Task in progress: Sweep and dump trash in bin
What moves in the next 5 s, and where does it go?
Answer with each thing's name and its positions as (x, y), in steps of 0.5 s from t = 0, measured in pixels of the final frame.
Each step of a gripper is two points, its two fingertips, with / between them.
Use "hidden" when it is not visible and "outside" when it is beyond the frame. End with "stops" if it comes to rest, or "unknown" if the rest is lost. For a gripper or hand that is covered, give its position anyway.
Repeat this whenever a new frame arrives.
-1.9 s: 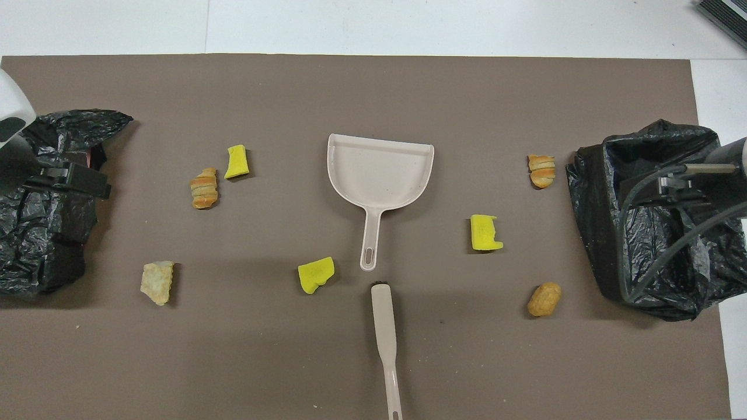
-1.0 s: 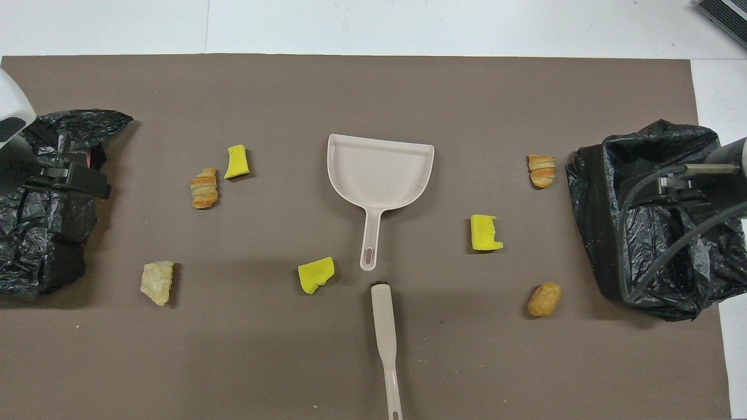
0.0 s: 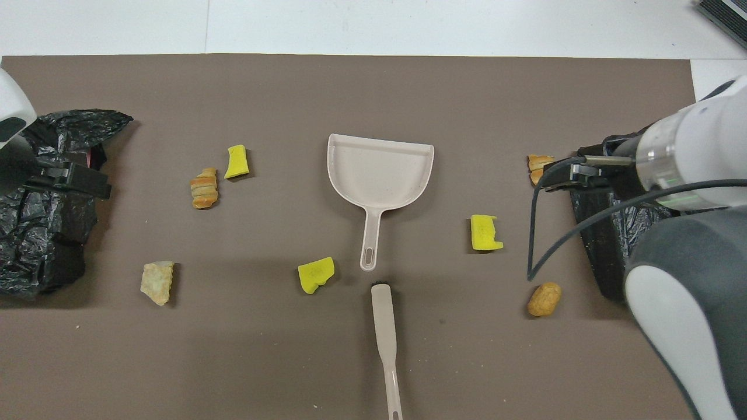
beige dustpan: (379, 187) (379, 187) (379, 187) (379, 187) (379, 187) (376, 183) (387, 160) (412, 162) (415, 184) (411, 195) (408, 198)
robot's left gripper: (104, 190)/(43, 185) (105, 193)/(45, 187) (118, 218)/(64, 214) (137, 240)/(87, 233) (146, 265)/(98, 258) (163, 271)/(116, 261) (179, 275)/(131, 261) (233, 289)/(186, 273) (323, 318)/(278, 303) (398, 362)/(352, 351) (413, 378)/(368, 370)
robot's right gripper: (615, 191)/(552, 184) (508, 195)/(453, 186) (430, 210)/(382, 202) (403, 226)/(359, 222) (395, 232)/(357, 228) (381, 227)/(367, 226) (432, 204)/(418, 211) (475, 173)/(470, 187) (477, 170)/(478, 184) (461, 176)/(463, 190) (461, 177)/(463, 192)

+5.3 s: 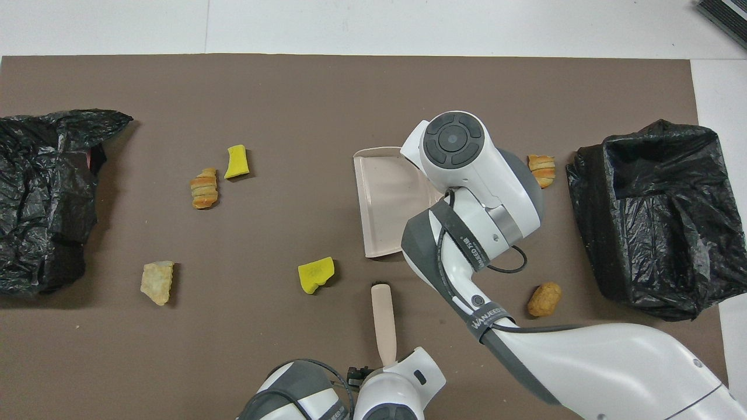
beige hand brush: (386, 348) (388, 351) (330, 318) (241, 272) (155, 270) (133, 295) (161, 298) (237, 280) (303, 258) (345, 241) (308, 215)
pale bread chunk: (158, 281) (158, 281) (158, 281) (158, 281) (158, 281) (160, 279) (182, 272) (258, 251) (325, 231) (359, 215) (357, 209)
larger yellow sponge piece: (315, 274) (315, 274) (301, 273) (294, 273) (294, 273) (294, 273) (294, 273) (298, 272) (318, 271) (327, 275) (324, 275)
robot's left gripper: (410, 378)/(369, 372) (393, 379)/(380, 378) (352, 354)/(339, 355) (252, 275)/(240, 279) (166, 282)/(152, 287) (136, 331)/(121, 338) (178, 317)/(165, 323) (246, 293)/(235, 298) (316, 275)/(305, 278) (367, 259)/(355, 261) (329, 235)/(317, 239)

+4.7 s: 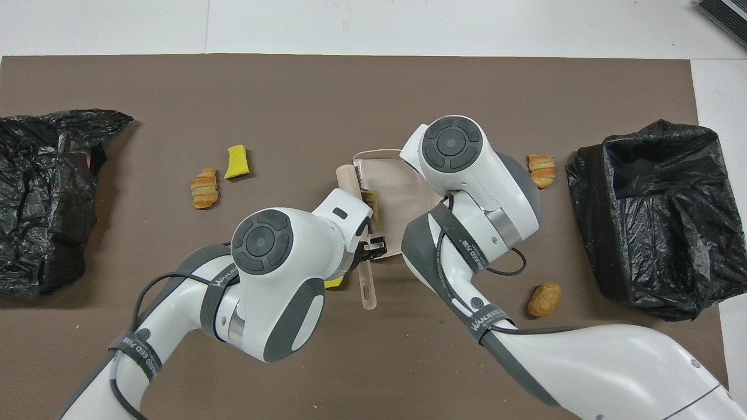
beige dustpan: (406, 202) (406, 202) (409, 209) (409, 214) (407, 217) (407, 217) (407, 217) (407, 217) (404, 215) stops
beige hand brush: (357, 234) (278, 203) (189, 189) (184, 192) (247, 211) (318, 232) (357, 240) (332, 267) (317, 321) (327, 319) (337, 275)
pale bread chunk: (365, 208) (351, 210) (354, 212) (355, 212) (355, 211) (383, 222) (408, 227) (412, 226) (410, 223) stops
striped croissant piece: (204, 189) hidden (204, 189) (228, 194) (274, 206) (344, 226) (379, 231) (382, 231) (378, 230) stops
small yellow sponge piece: (237, 162) (237, 162) (237, 162) (254, 166) (289, 174) (358, 191) (391, 194) (396, 194) (392, 191) stops
larger yellow sponge piece: (324, 275) (324, 275) (324, 275) (324, 275) (324, 275) (324, 275) (324, 275) hidden (326, 275) (334, 272) (349, 246)
robot's left gripper: (371, 253)/(359, 256) (290, 222)/(277, 225) (177, 199)/(164, 200) (181, 222)/(169, 221) (247, 234)/(236, 231) (317, 258)/(306, 254) (377, 261)/(365, 261) (344, 278)/(333, 283) (340, 330)/(330, 339) (347, 333)/(337, 341) (354, 286)/(344, 293)
robot's right gripper: (457, 181)/(459, 196) (457, 182)/(459, 196) (459, 182)/(464, 196) (460, 190)/(463, 204) (461, 198)/(463, 212) (461, 198)/(463, 212) (461, 198)/(463, 212) (461, 198)/(463, 212) (458, 195)/(460, 209) stops

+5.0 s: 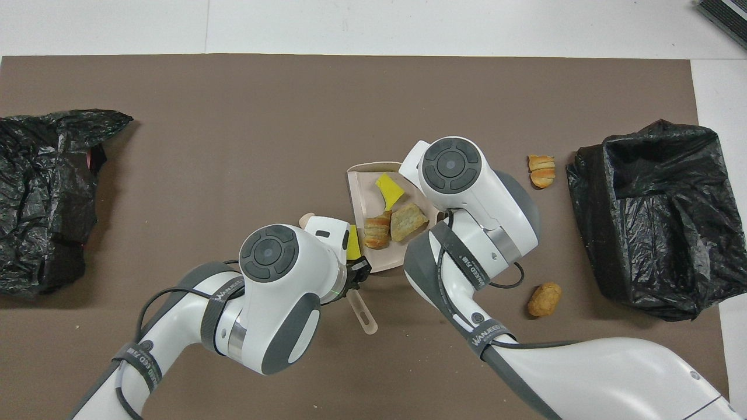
beige dustpan: (402, 215) (402, 215) (402, 215) (400, 212) (413, 195) (473, 168) (598, 161) (706, 188) (722, 203) (713, 213) (729, 216)
beige hand brush: (337, 271) (378, 259) (369, 252) (344, 252) (324, 261) (348, 324) (343, 339) stops
pale bread chunk: (407, 222) (411, 214) (410, 212) (406, 215) (417, 200) (479, 176) (601, 171) (716, 198) (728, 210) (684, 224) (674, 249)
striped croissant piece: (376, 231) (393, 219) (386, 215) (380, 221) (391, 204) (451, 178) (573, 174) (685, 202) (693, 215) (646, 219) (636, 218)
small yellow sponge piece: (389, 190) (385, 186) (384, 184) (382, 182) (396, 164) (457, 135) (581, 126) (696, 154) (705, 170) (666, 181) (650, 178)
larger yellow sponge piece: (350, 243) (378, 225) (369, 221) (364, 219) (374, 200) (435, 173) (557, 165) (668, 191) (675, 208) (639, 206) (631, 205)
robot's left gripper: (356, 283)/(346, 290) (393, 275)/(382, 279) (389, 270)/(378, 274) (357, 269)/(346, 273) (335, 277)/(324, 280) (359, 345)/(347, 346) (356, 361)/(344, 363) (355, 321)/(315, 334) (321, 245)/(277, 258) (238, 196)/(191, 202) (141, 179)/(88, 181)
robot's right gripper: (454, 192)/(457, 206) (455, 192)/(457, 206) (455, 192)/(458, 206) (454, 193)/(456, 207) (469, 183)/(470, 197) (539, 161)/(539, 176) (670, 157)/(670, 173) outside outside outside outside

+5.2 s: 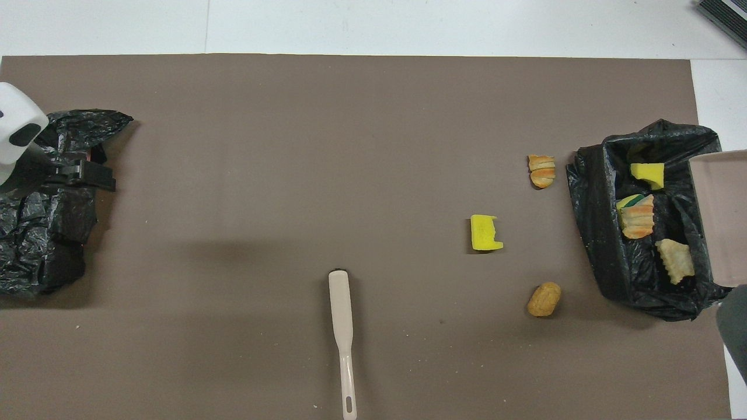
beige dustpan: (738, 217) (676, 189) (551, 155) (433, 142) (370, 155) (342, 167) (331, 178) stops
robot's left gripper: (110, 184)/(55, 187) (70, 208)/(8, 215) (65, 209)/(3, 217) (78, 206)/(15, 212) (71, 205)/(8, 211) stops
robot's right gripper: outside outside (627, 185)/(615, 201) (462, 189)/(446, 196) (360, 218)/(346, 221) (351, 213)/(337, 215) (336, 219)/(322, 219) (356, 203)/(316, 197) (373, 239)/(323, 235) (363, 330)/(315, 329) (369, 372)/(325, 369)

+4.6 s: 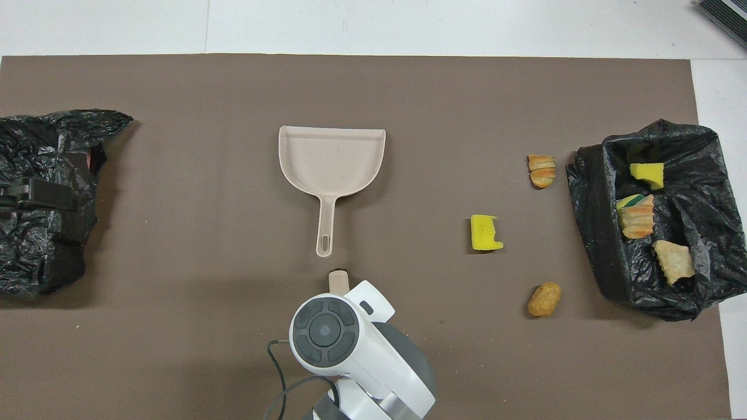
beige hand brush: (343, 338) (343, 338) (345, 338) (387, 326) (460, 317) (526, 333) (547, 349) (538, 336) (506, 297) (496, 271) hidden
robot's left gripper: (71, 204)/(8, 211) (71, 204)/(8, 211) (71, 204)/(8, 211) (71, 204)/(8, 211) (70, 204)/(7, 211) (77, 203)/(14, 209) (160, 198)/(99, 196) (249, 191)/(196, 190) (322, 200)/(277, 199) (343, 216)/(299, 214) (338, 224)/(297, 222)
robot's right gripper: (368, 346)/(321, 345) (368, 375)/(325, 373) (354, 380)/(337, 379) (380, 369)/(366, 367) (466, 351)/(453, 347) (516, 373)/(503, 365) (542, 398)/(530, 388) (528, 375)/(515, 367) (498, 335)/(485, 329) (488, 304)/(475, 298) (512, 344)/(499, 337)

